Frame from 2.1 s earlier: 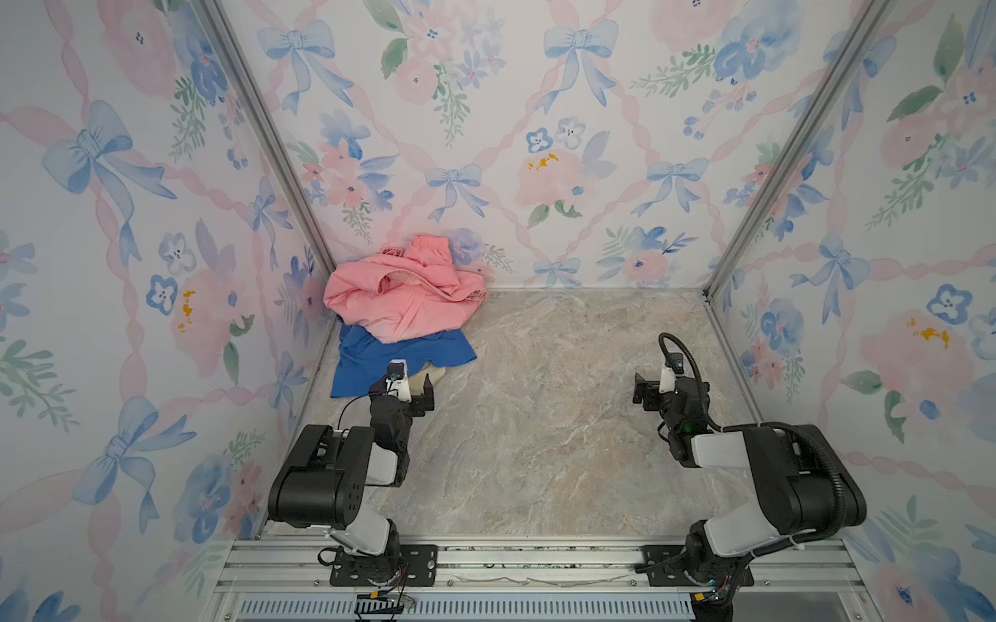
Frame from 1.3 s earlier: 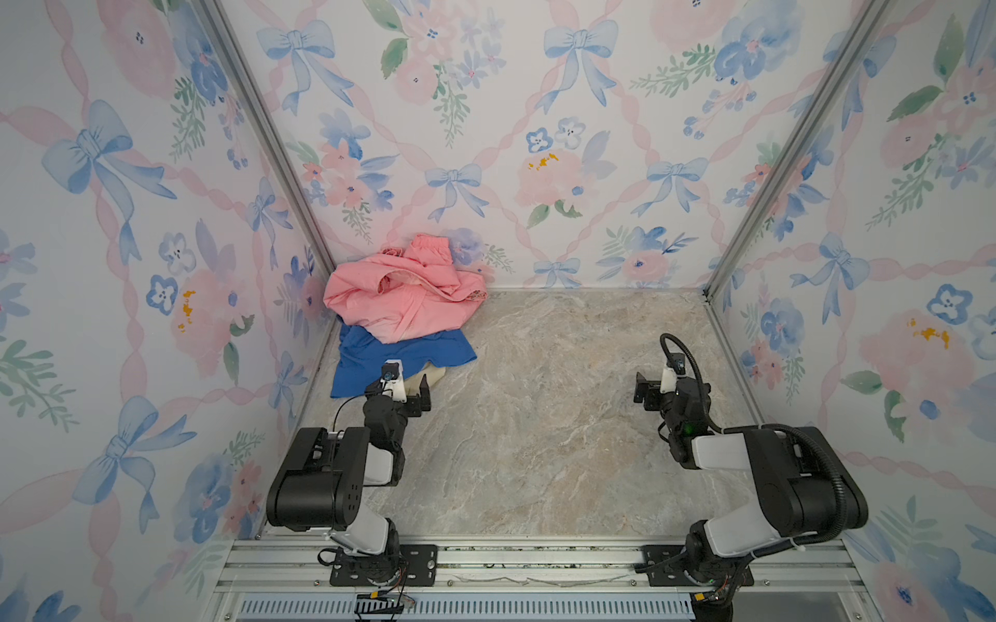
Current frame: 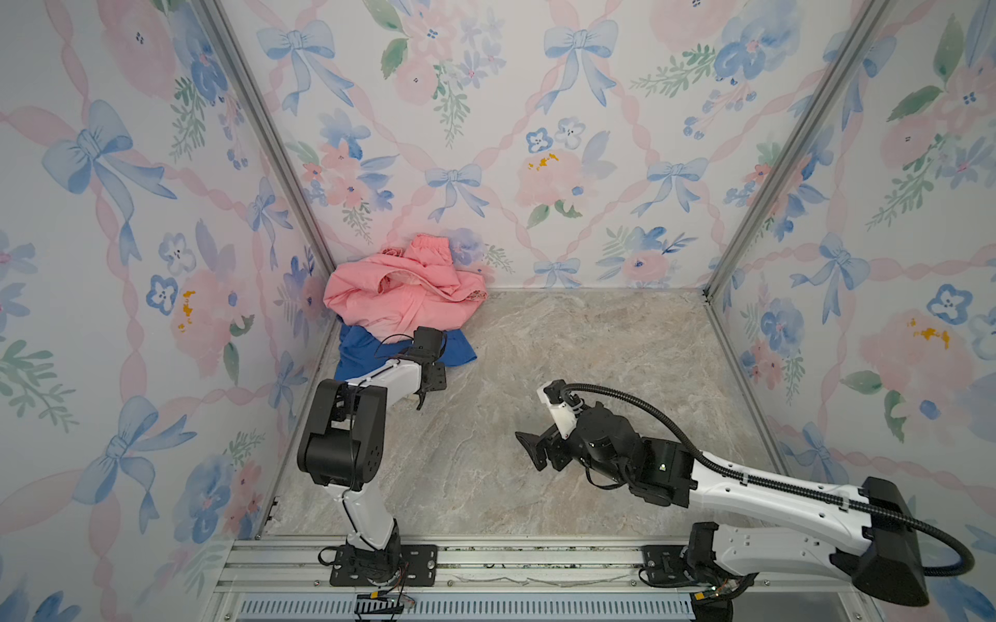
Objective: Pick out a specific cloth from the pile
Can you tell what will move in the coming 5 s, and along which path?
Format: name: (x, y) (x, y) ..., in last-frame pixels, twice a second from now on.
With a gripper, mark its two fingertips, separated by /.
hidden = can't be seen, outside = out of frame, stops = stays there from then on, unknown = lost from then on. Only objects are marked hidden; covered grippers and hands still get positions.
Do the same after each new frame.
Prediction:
cream cloth: hidden hidden (416, 311) (495, 261) (581, 374) (586, 404) (581, 405) (579, 406) (596, 360) (631, 288) (647, 321)
pink cloth: (405, 291) (405, 291) (423, 266) (422, 289) (420, 302) stops
blue cloth: (395, 353) (395, 353) (401, 309) (414, 361) (440, 370) stops
left gripper: (412, 373)/(440, 375) (412, 372)/(422, 372) (389, 261)/(397, 261) (496, 89)/(504, 92) (588, 264)/(598, 277) (540, 375)/(559, 403) (502, 372)/(518, 387) (506, 383)/(523, 401) (507, 380)/(524, 398) (506, 373)/(522, 390) (503, 370)/(519, 386)
right gripper: (515, 432)/(548, 411) (520, 432)/(551, 411) (521, 432)/(552, 411) (590, 404)/(626, 393) (640, 400)/(679, 395) (629, 387)/(661, 384) (581, 360)/(607, 359) (569, 385)/(593, 381) (606, 340)/(614, 339) (647, 258)/(653, 258) (658, 274)/(664, 274)

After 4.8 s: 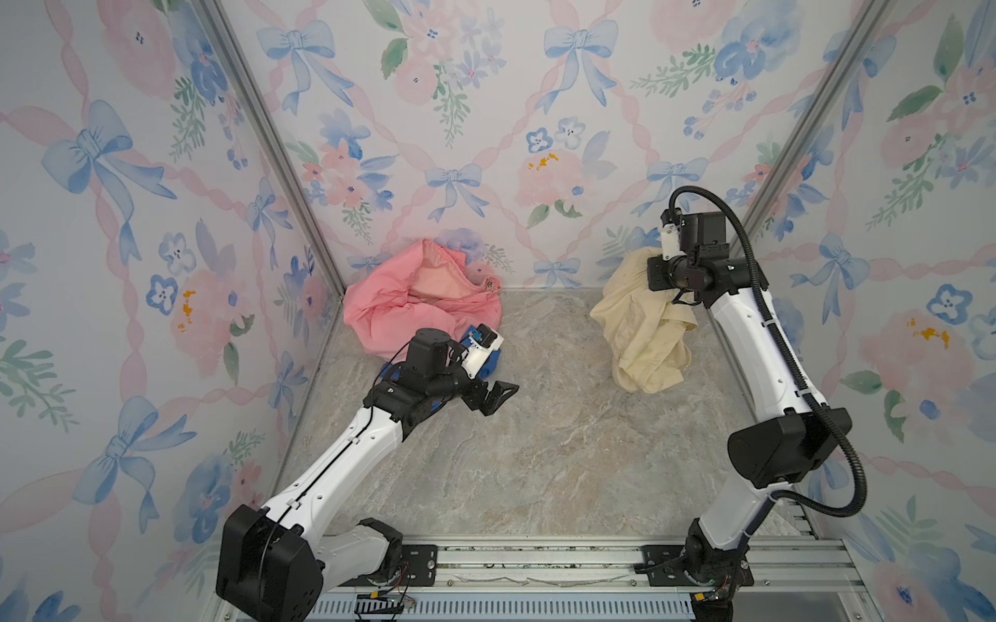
cream cloth: (644, 319) (653, 326) (655, 351) (652, 360) (651, 362) (652, 368) (649, 366) (620, 277) (654, 316) (645, 327) (631, 358)
right gripper: (649, 269)/(655, 269) (675, 285)/(681, 284) (673, 322)/(679, 320) (658, 345)/(665, 343) (628, 345)/(634, 342) (630, 357)/(636, 354) (636, 346)/(642, 343) (641, 266)/(646, 262) (677, 308)/(681, 303) (654, 311)/(659, 308) (620, 352)/(627, 350)

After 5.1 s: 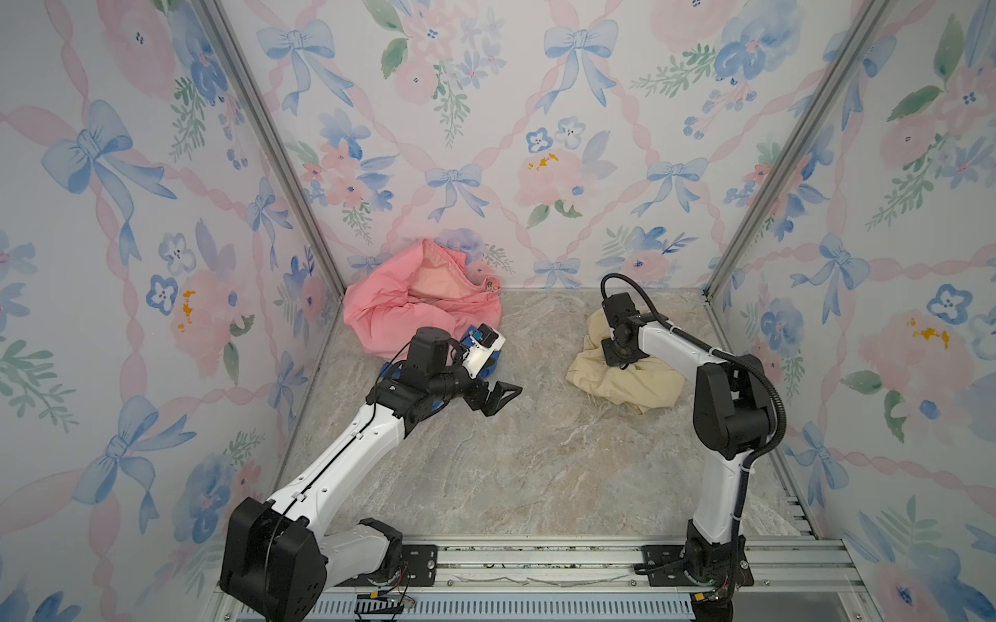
cream cloth: (629, 364) (641, 351) (654, 346) (657, 345) (657, 343) (658, 335) stops
left gripper: (506, 370)/(523, 387) (506, 370)/(523, 387) (504, 370)/(521, 387) (504, 370)/(521, 387) (504, 370)/(521, 387) (501, 368)/(518, 384) (455, 361)/(480, 370) (369, 366)/(418, 364) (367, 382)/(416, 380) (382, 385)/(432, 385) (377, 381)/(426, 381)
right gripper: (613, 361)/(621, 359) (627, 345)/(635, 344) (631, 340)/(650, 337) (635, 338)/(662, 334) (623, 368)/(654, 362) (628, 351)/(660, 345) (643, 345)/(678, 342) (660, 396)/(702, 396) (670, 402)/(710, 407) (668, 395)/(709, 401) (641, 384)/(686, 387)

